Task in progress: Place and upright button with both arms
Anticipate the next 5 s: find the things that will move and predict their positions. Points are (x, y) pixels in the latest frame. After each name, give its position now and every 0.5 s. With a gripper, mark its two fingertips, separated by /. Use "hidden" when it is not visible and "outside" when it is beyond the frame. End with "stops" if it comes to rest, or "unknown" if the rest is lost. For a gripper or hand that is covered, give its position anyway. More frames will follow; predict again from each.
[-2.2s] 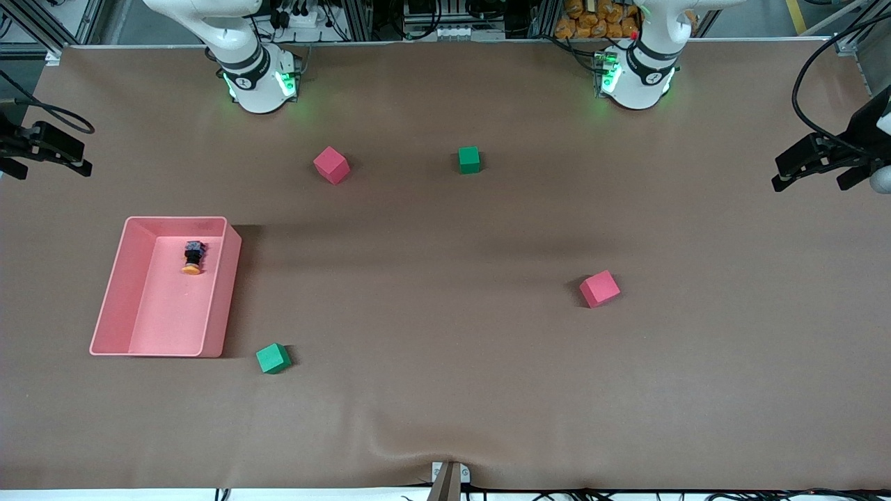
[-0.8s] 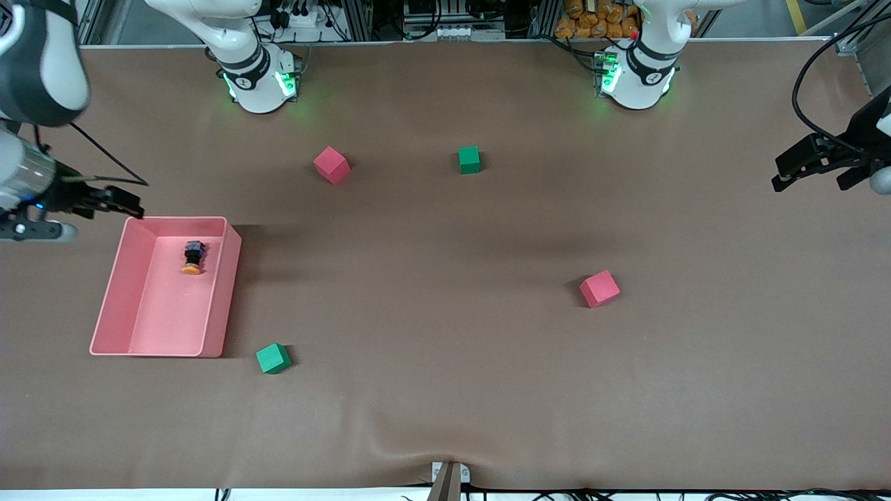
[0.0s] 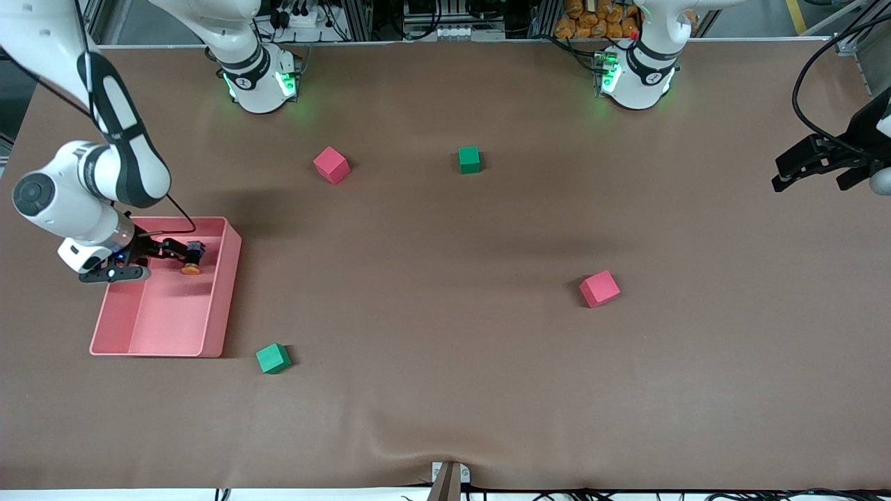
black push button with orange cap: (194, 256) (196, 256) (198, 255) (194, 253) (181, 250) (213, 256) hidden (447, 283) (465, 287) (473, 289) (473, 289)
robot's left gripper: (778, 188)/(838, 185) (777, 187)/(837, 185) (777, 187)/(837, 185) (776, 186)/(836, 183) (775, 184)/(835, 182) (775, 184)/(835, 182) (776, 184)/(835, 181) (773, 185)/(833, 183) (771, 186)/(830, 184) (769, 186)/(828, 184) (759, 194)/(816, 192)
robot's right gripper: (146, 263)/(182, 259) (167, 260)/(201, 258) (171, 255)/(206, 253) (186, 257)/(204, 255) (179, 258)/(192, 257) (202, 268)/(217, 264) (307, 289)/(321, 285) (422, 291)/(436, 289) (456, 278)/(475, 277) (442, 289)/(480, 289) (372, 320)/(414, 320)

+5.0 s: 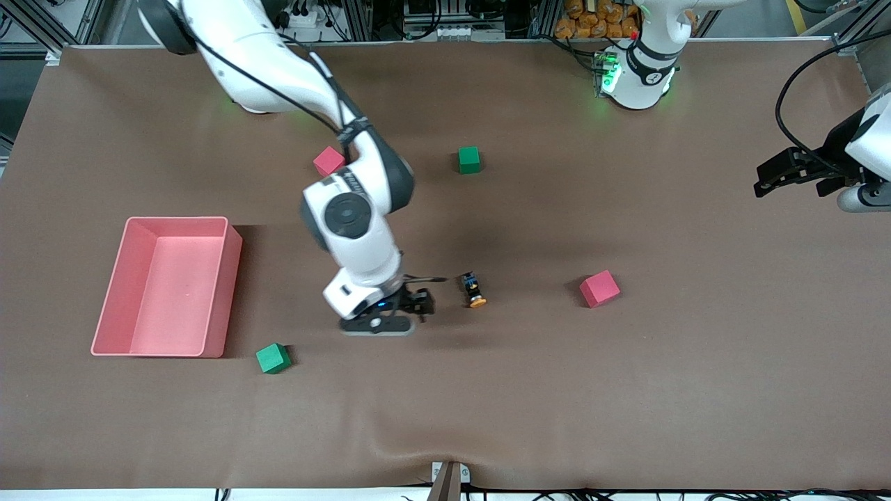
robot's left gripper: (759, 193)/(817, 191) (744, 226)/(798, 224) (678, 249)/(729, 249) (609, 276)/(654, 271) (534, 296)/(577, 287) (485, 301)/(524, 289) (472, 309)/(508, 295) (462, 308)/(496, 295) (462, 306)/(493, 294) (463, 304)/(490, 294) (466, 303)/(484, 296)
robot's right gripper: (378, 319)/(420, 319) (282, 319)/(327, 322) (165, 283)/(211, 286) (76, 251)/(126, 249) (36, 222)/(94, 218) (36, 198)/(94, 193) (40, 200)/(99, 194) (23, 192)/(80, 189) (31, 195)/(88, 192) (26, 202)/(83, 199) (30, 203)/(86, 200)

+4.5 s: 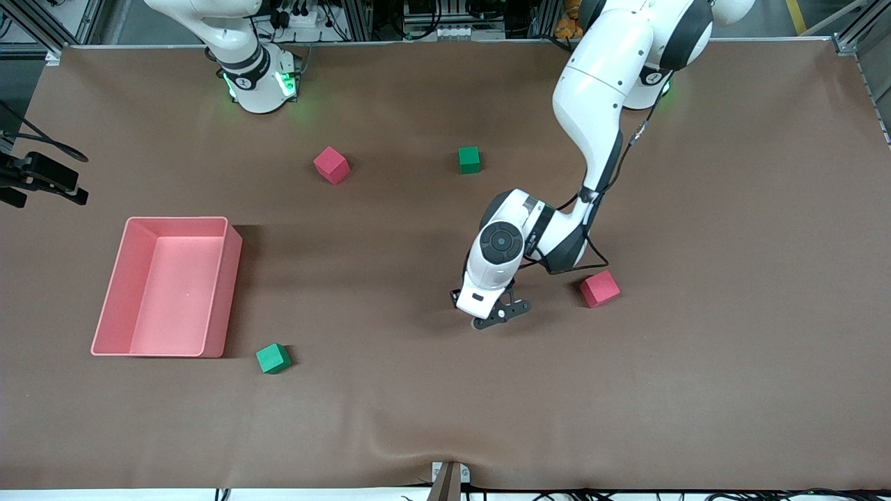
black push button with orange cap: hidden hidden hidden hidden (460, 273) (451, 231) stops
robot's left gripper: (463, 305)/(490, 294) (466, 303)/(485, 296) (468, 304)/(480, 300) (456, 301)/(468, 296) (453, 279)/(466, 272) (448, 239)/(459, 230) (445, 234)/(455, 227) (448, 238)/(459, 231) stops
robot's right gripper: (26, 202)/(83, 199) (30, 202)/(86, 200) (30, 203)/(87, 200) (29, 203)/(88, 201) (30, 202)/(89, 199) (35, 200)/(95, 197) (18, 191)/(77, 191) (35, 195)/(93, 197) (56, 197)/(111, 198) (52, 197)/(107, 199) (47, 197)/(102, 200)

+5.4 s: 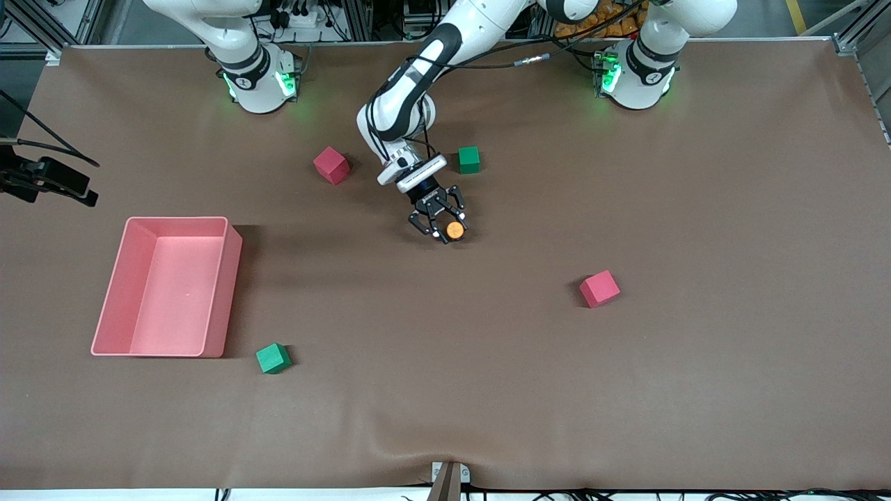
robot's left gripper: (448, 243)/(465, 231) (440, 242)/(466, 224) (435, 230)/(464, 209) (426, 210)/(458, 186) (458, 256)/(495, 230) (512, 277)/(559, 255) (582, 293)/(636, 282) (654, 283)/(709, 276) (706, 181)/(763, 175) (728, 116)/(787, 110) (754, 162)/(812, 157)
robot's right gripper: (38, 197)/(93, 201) (35, 196)/(89, 200) (27, 195)/(82, 201) (31, 191)/(85, 196) (39, 192)/(93, 195) (33, 190)/(87, 195) (26, 190)/(81, 194) (20, 189)/(75, 193) (16, 186)/(71, 191) (20, 175)/(76, 179) (16, 174)/(72, 178)

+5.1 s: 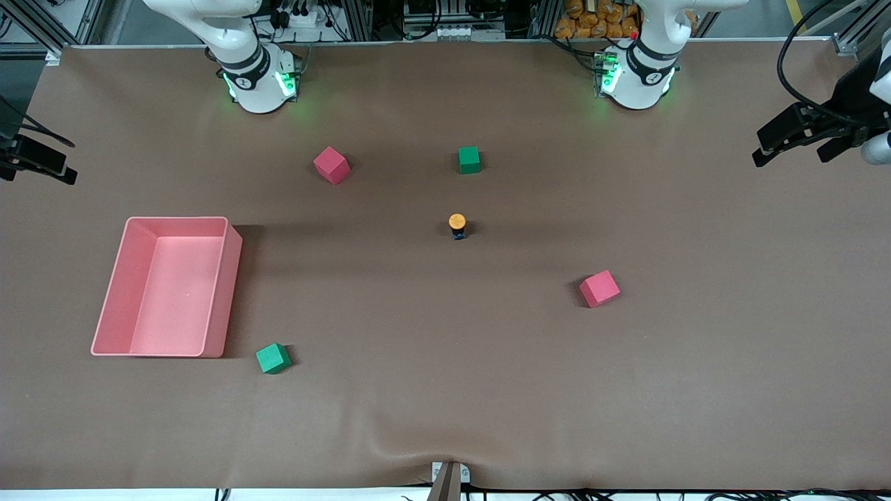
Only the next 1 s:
robot's left gripper: (758, 162)/(817, 157) (777, 162)/(839, 158) (792, 167)/(854, 161)

